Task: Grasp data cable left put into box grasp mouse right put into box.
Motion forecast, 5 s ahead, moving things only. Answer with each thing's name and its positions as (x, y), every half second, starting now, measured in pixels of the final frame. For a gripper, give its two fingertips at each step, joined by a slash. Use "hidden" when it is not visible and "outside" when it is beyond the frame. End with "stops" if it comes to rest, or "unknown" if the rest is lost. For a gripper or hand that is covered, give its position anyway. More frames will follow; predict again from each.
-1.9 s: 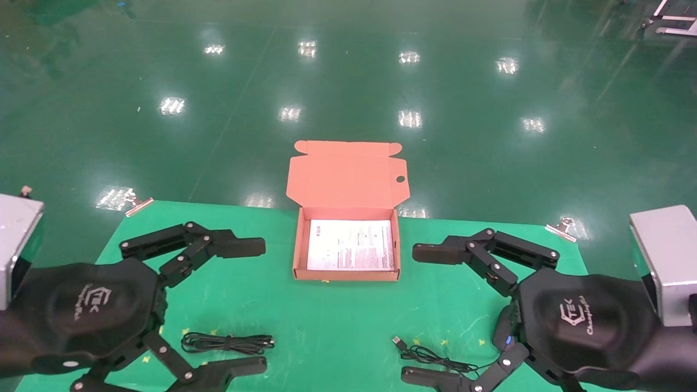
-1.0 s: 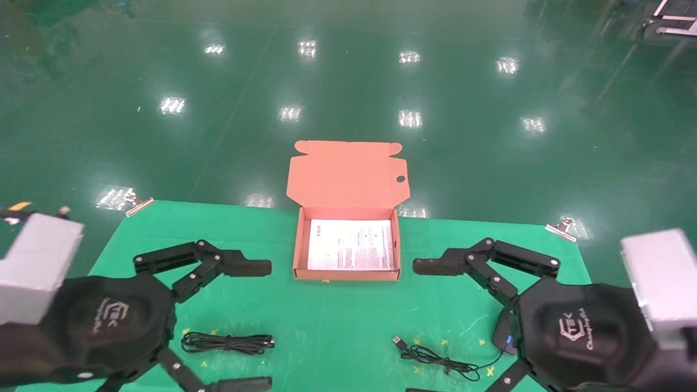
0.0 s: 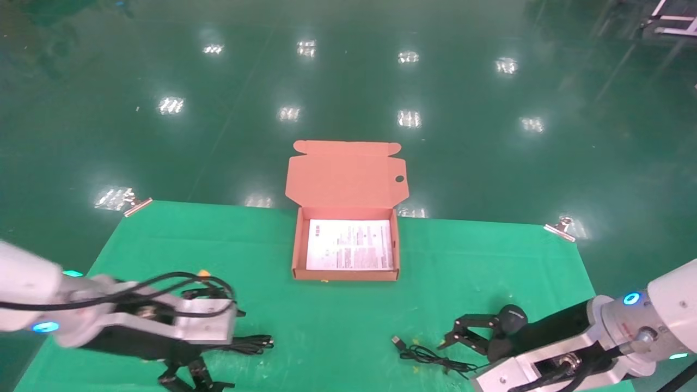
coiled black data cable: (228, 343) (228, 343) (228, 343) (228, 343) (228, 343) (228, 344) (229, 342) (230, 342) (227, 268) (248, 184) (257, 139)
black wired mouse: (510, 330) (510, 330) (510, 330) (510, 330) (510, 330) (510, 330) (510, 330) (510, 330) (507, 302) (356, 158) (377, 187)
robot's left gripper: (229, 387)/(241, 331) (226, 387)/(237, 337) (231, 381)/(236, 335) (229, 372)/(230, 329) (224, 366)/(224, 326) (227, 362)/(227, 331) (229, 354)/(229, 340) (229, 341)/(230, 335) (229, 282)/(229, 277) (246, 205)/(246, 200) (256, 154)/(255, 149)
robot's right gripper: outside/(452, 354) (487, 389)/(464, 341) outside/(459, 344) outside/(450, 346) (460, 388)/(449, 344) (458, 383)/(449, 350) (453, 373)/(450, 359) (452, 365)/(451, 362) (456, 287)/(456, 285) (416, 153)/(416, 150) (367, 96)/(367, 93)

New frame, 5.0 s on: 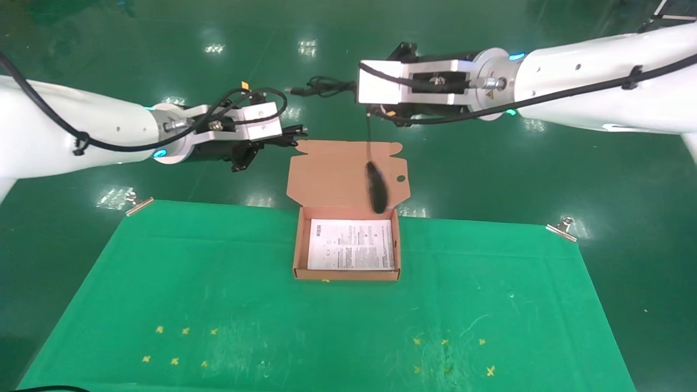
coiled black data cable: (257, 139) (227, 145) (183, 157) (184, 157) (184, 157) (184, 157) (212, 171) (246, 188) (305, 222) (338, 241) (341, 242)
black wired mouse: (377, 187) (343, 157) (328, 212) (327, 242) (334, 253) (325, 257) stops
robot's left gripper: (256, 154)/(255, 149) (232, 153)/(231, 147) (190, 164)/(189, 159) (183, 167)/(181, 162) (182, 167)/(181, 162) (182, 167)/(181, 162) (187, 169)/(185, 164) (246, 193)/(245, 189) (305, 222)/(305, 217) (334, 241)/(334, 237) (340, 245)/(339, 239)
robot's right gripper: (367, 96)/(367, 93) (345, 98)/(345, 95) (335, 133)/(335, 130) (322, 167)/(322, 165) (337, 199)/(338, 197) (349, 230)/(349, 229) (350, 238)/(351, 236) (385, 226)/(388, 214) (427, 220)/(434, 190) (447, 222)/(456, 181) (449, 223)/(459, 180)

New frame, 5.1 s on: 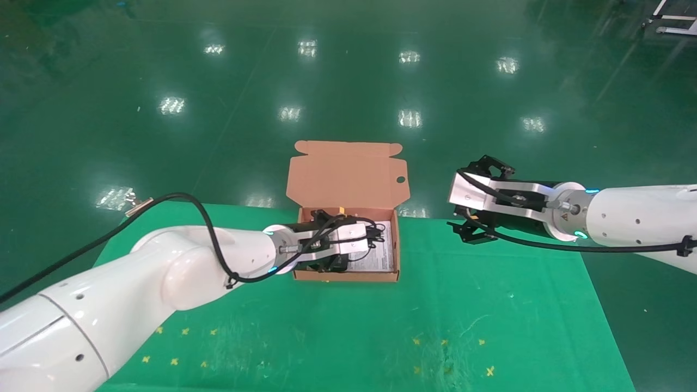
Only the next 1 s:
robot's left gripper: (339, 244)/(339, 237) (335, 206)/(331, 188) (328, 207)/(317, 175)
robot's right gripper: (449, 222)/(459, 180) (463, 203)/(471, 158) (468, 222)/(474, 177)

